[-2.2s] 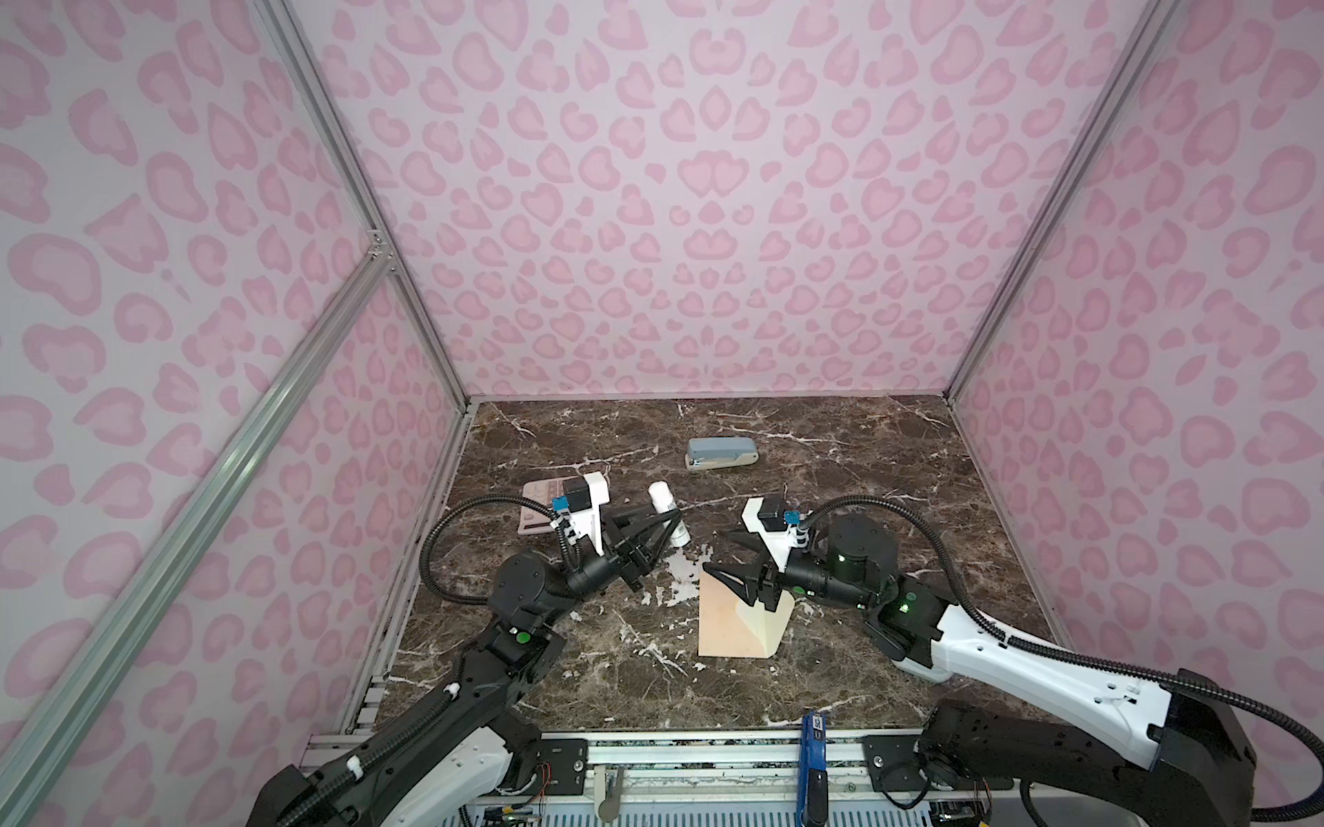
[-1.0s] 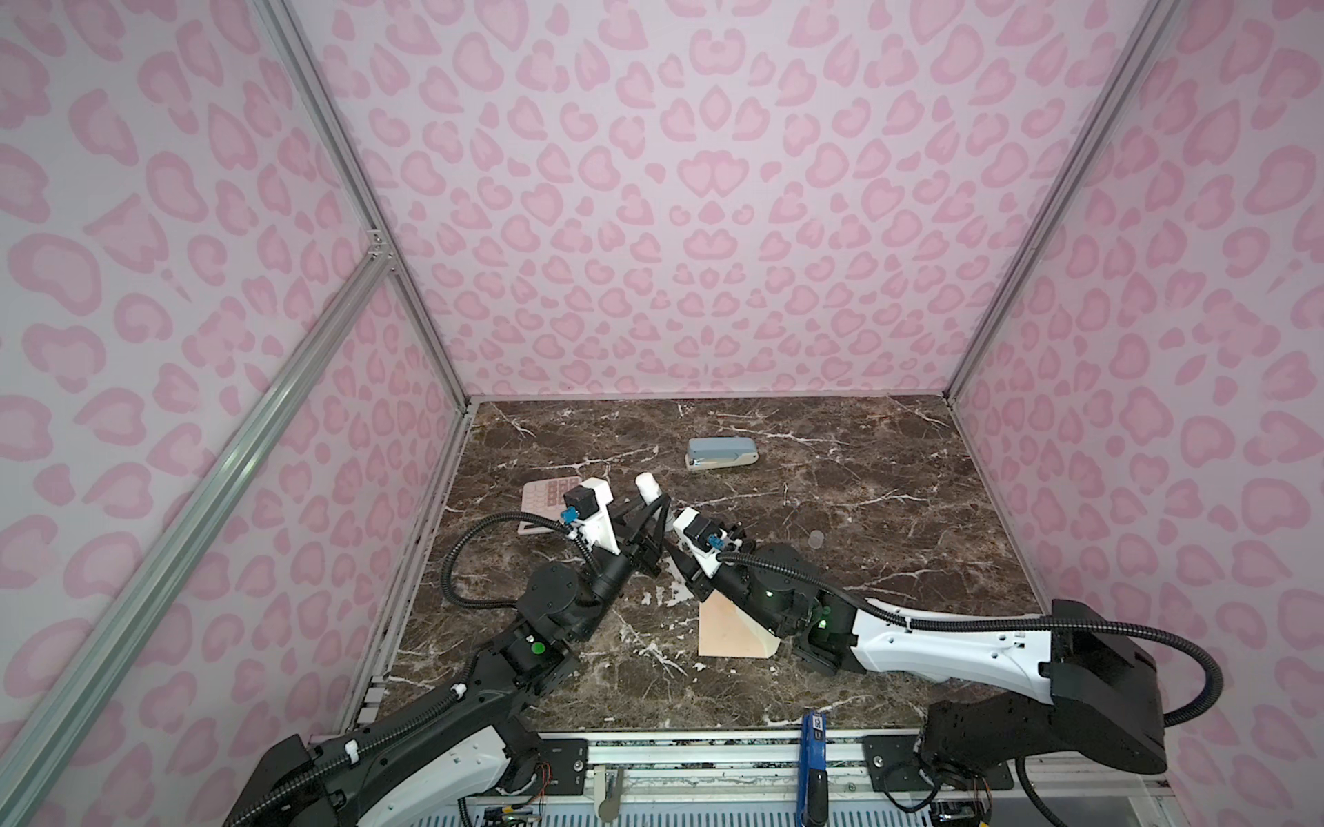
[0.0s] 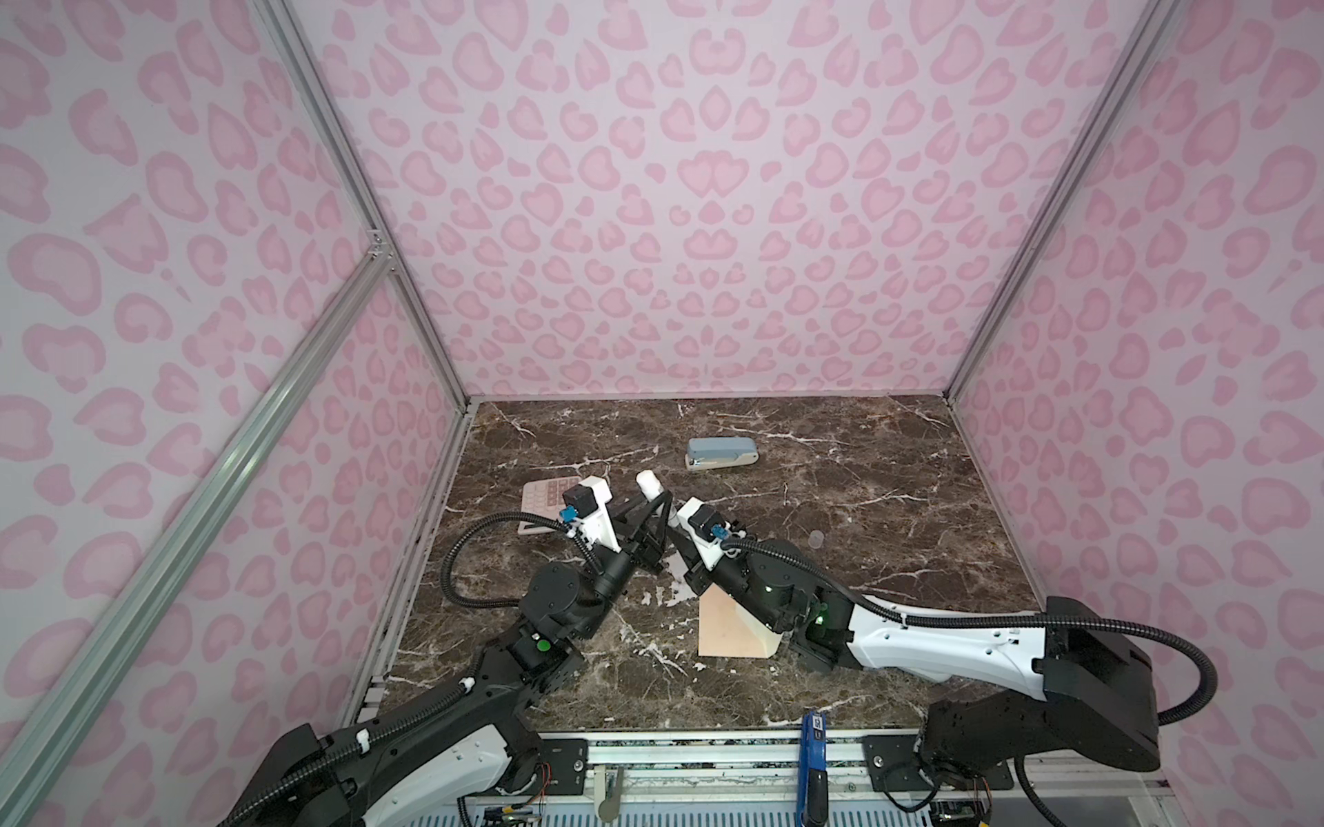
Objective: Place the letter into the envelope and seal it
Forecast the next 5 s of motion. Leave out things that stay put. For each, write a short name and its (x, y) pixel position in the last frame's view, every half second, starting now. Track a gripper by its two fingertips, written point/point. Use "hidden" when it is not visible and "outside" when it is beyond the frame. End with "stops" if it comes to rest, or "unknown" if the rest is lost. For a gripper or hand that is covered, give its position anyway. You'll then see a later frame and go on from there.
white glue stick: (662, 500) (670, 512) (678, 523) (681, 527) (661, 510) (651, 499) (660, 499) (667, 496) (675, 498) (684, 511) (689, 520)
robot's left gripper: (659, 490)/(671, 493) (668, 497)/(678, 505) (682, 516)/(689, 526) (684, 519)/(691, 529) (655, 493)/(663, 497) (649, 490)/(656, 489) (665, 493)/(670, 491) (672, 493)/(676, 491) stops
robot's right gripper: (663, 522)/(673, 511) (677, 533)/(684, 522) (687, 553)/(690, 543) (689, 556)/(691, 546) (686, 573)/(705, 537) (671, 549)/(699, 511) (659, 534)/(683, 503) (667, 508)/(681, 494) (675, 507)/(684, 498) (679, 523)/(688, 512) (686, 542)/(703, 519)

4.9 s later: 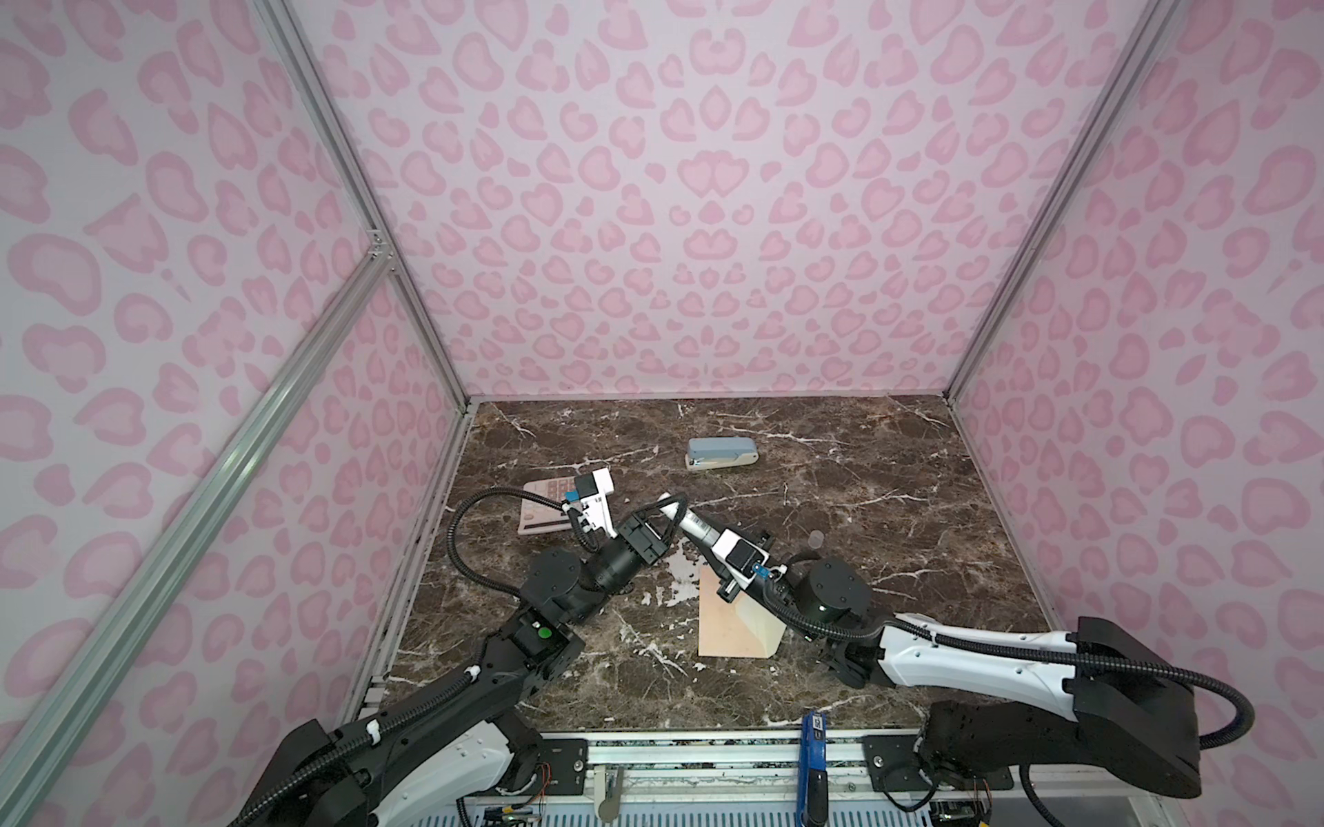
white glue stick: (689, 521) (692, 518) (694, 514) (697, 511) (700, 512) (701, 513) (724, 508) (748, 521) (765, 541) (754, 557) (745, 565)
robot's left gripper: (681, 497)/(684, 494) (685, 499)/(688, 495) (692, 497)/(694, 493) (693, 492)/(695, 488) (698, 496)/(700, 492) (698, 494)/(701, 490) (690, 497)/(700, 487) (641, 510)/(671, 503) (675, 588)/(682, 588) (709, 620)/(711, 620) (715, 634)/(717, 634)
robot's right gripper: (687, 530)/(696, 519) (688, 549)/(708, 522) (684, 522)/(697, 507) (688, 514)/(696, 504) (685, 518)/(698, 501) (687, 512)/(696, 501) (707, 506)/(717, 496) (755, 496)/(766, 488) (752, 539)/(762, 533) (744, 566)/(756, 562) (740, 581)/(751, 577)

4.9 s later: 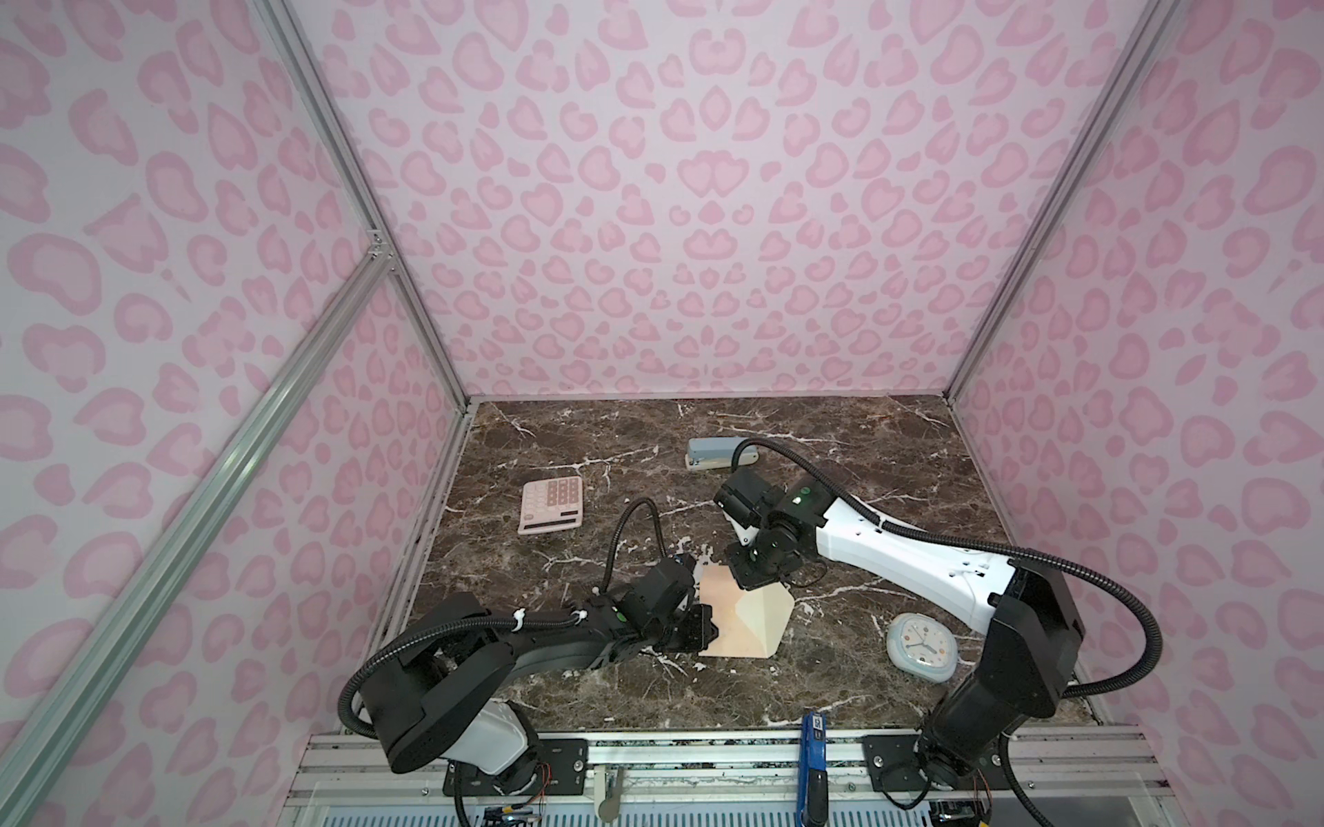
robot's right gripper: (741, 580)/(752, 576) (729, 591)/(740, 588) (729, 598)/(740, 595) (730, 599)/(741, 596) (728, 601)/(739, 597) (728, 606)/(739, 602) (731, 604)/(741, 600) (732, 600)/(742, 597) (736, 584)/(747, 581) (727, 601)/(738, 598) (725, 606)/(736, 602)

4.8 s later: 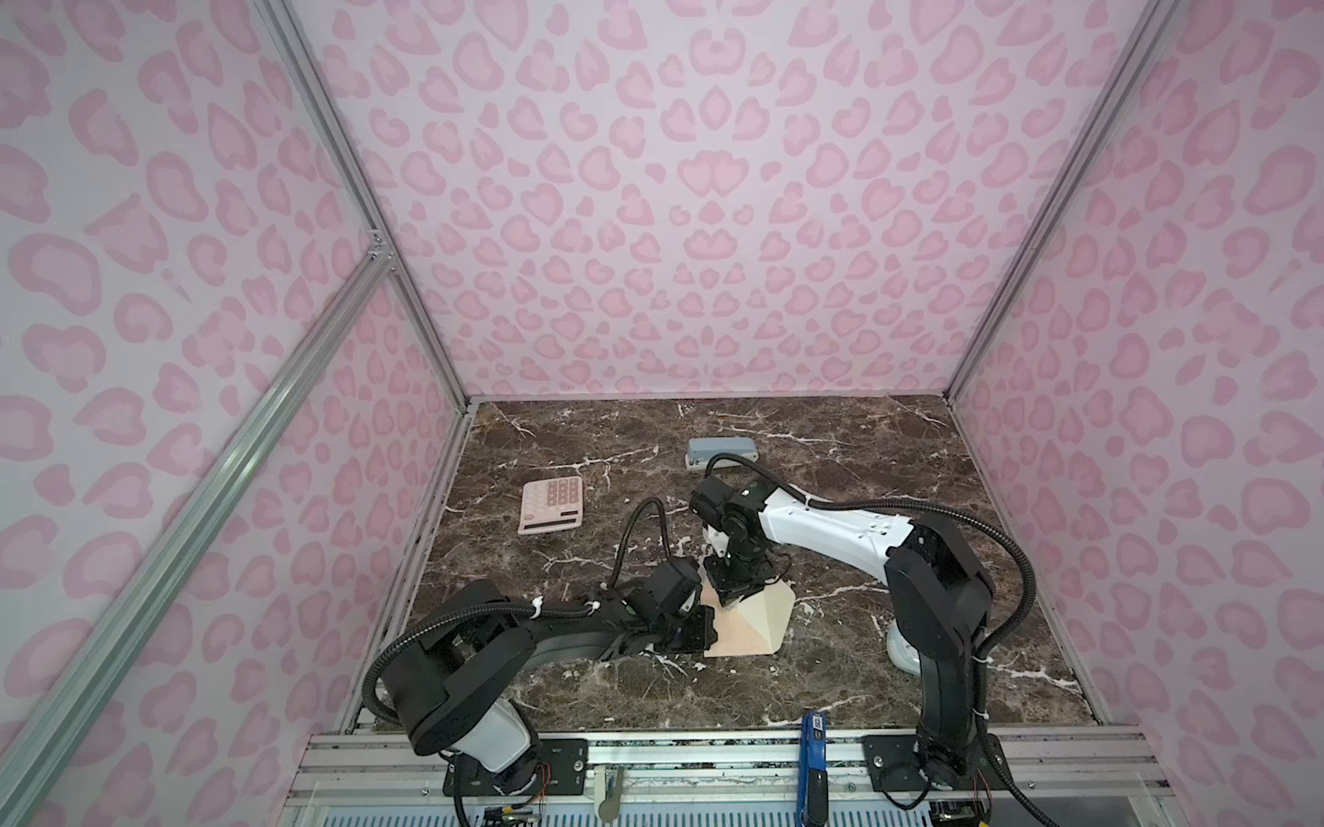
white glue stick: (730, 579) (730, 581) (730, 581) (734, 577) (740, 571) (746, 565) (747, 566) (746, 573) (745, 575) (751, 563) (760, 537)
robot's left gripper: (715, 638)/(717, 638) (715, 639)/(717, 639) (714, 639)/(716, 639) (714, 639)/(715, 639) (714, 640)/(716, 640) (714, 640)/(715, 640) (714, 640)/(715, 640) (716, 634)/(718, 634) (713, 632)/(715, 632) (719, 632)/(720, 632) (718, 611)/(725, 611)
robot's right gripper: (725, 603)/(735, 600) (725, 607)/(736, 604) (728, 607)/(738, 604) (730, 607)/(741, 603) (731, 605)/(742, 601) (737, 584)/(748, 582) (736, 587)/(747, 586) (736, 597)/(747, 596) (735, 598)/(745, 597) (737, 592)/(747, 591) (748, 544)/(758, 545)

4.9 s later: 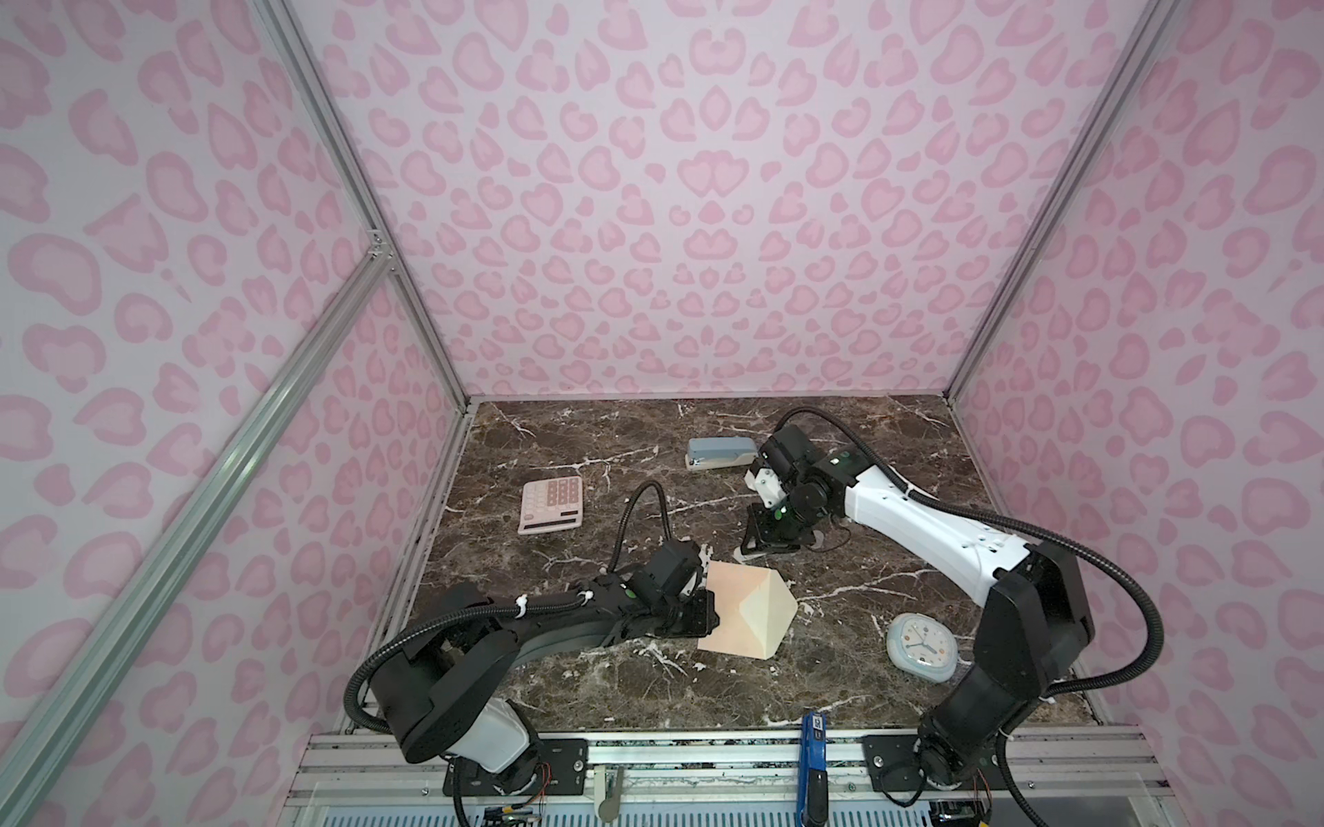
white glue stick: (757, 542) (770, 517) (746, 496) (734, 486) (732, 488) (728, 495) (724, 500) (722, 498) stops
robot's left gripper: (715, 622)/(720, 621) (692, 571)/(716, 570) (665, 509)/(696, 506) (685, 475)/(710, 468) (716, 474)/(730, 469) (722, 476)/(727, 473) (715, 476)/(722, 474) (716, 478)/(724, 476) stops
robot's right gripper: (744, 552)/(754, 552) (760, 521)/(769, 521) (733, 490)/(741, 488) (724, 480)/(732, 474) (716, 487)/(724, 479) (714, 497)/(723, 487) (719, 524)/(735, 506) (728, 526)/(735, 519) (726, 525)/(733, 518) stops

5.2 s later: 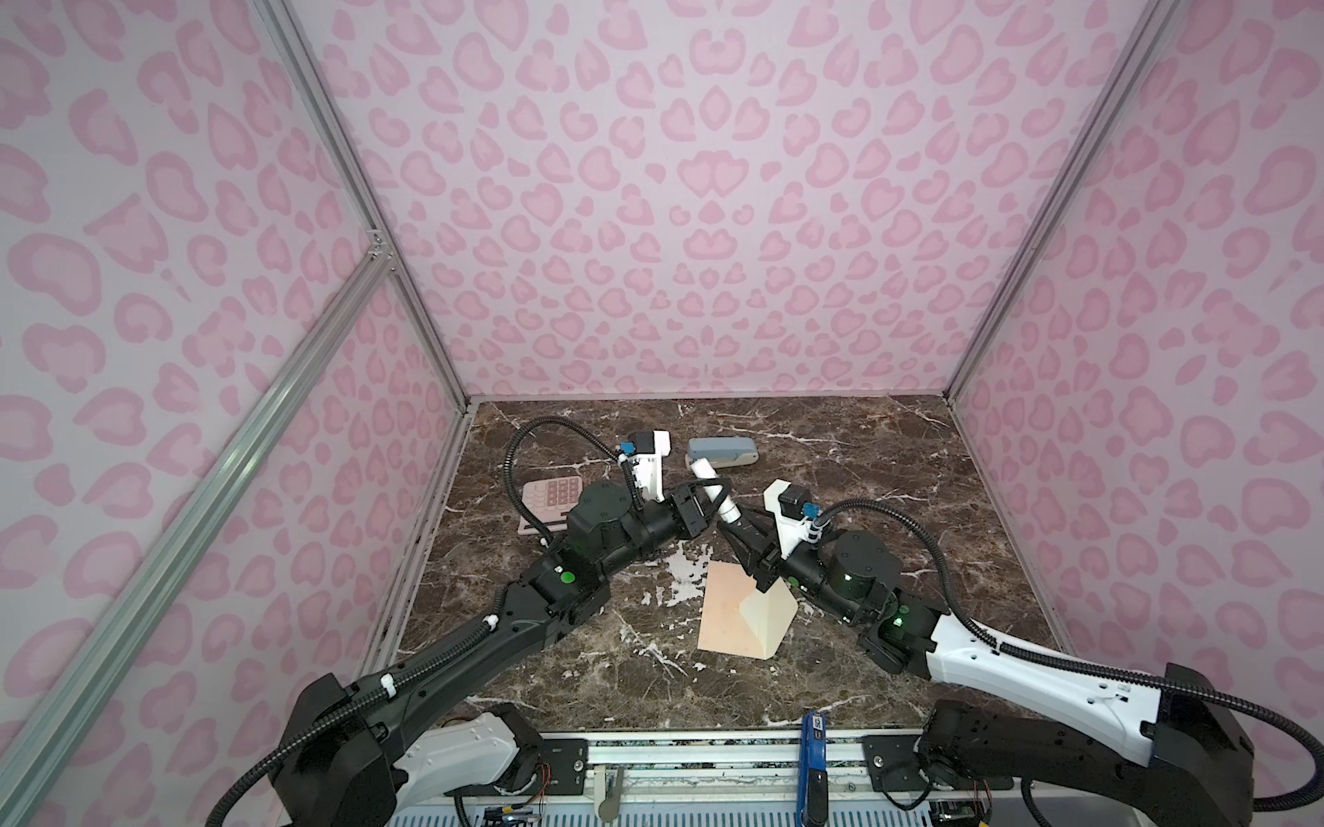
white glue stick: (716, 490) (694, 506) (686, 541) (686, 571) (692, 587) (702, 600) (705, 606) stops
robot's left gripper: (721, 483)/(730, 481) (696, 495)/(708, 494) (687, 537)/(699, 537) (686, 569)/(697, 569) (699, 585)/(709, 584) (707, 598)/(718, 597) (711, 605)/(721, 604) stops
robot's right gripper: (719, 523)/(736, 507) (752, 546)/(773, 528) (827, 538)/(841, 537) (830, 564)/(831, 564) (835, 593)/(836, 593) (813, 606)/(813, 606) (792, 604)/(793, 605) (774, 603)/(774, 603) (758, 601)/(759, 601) (745, 602)/(746, 602) (737, 607)/(738, 607)

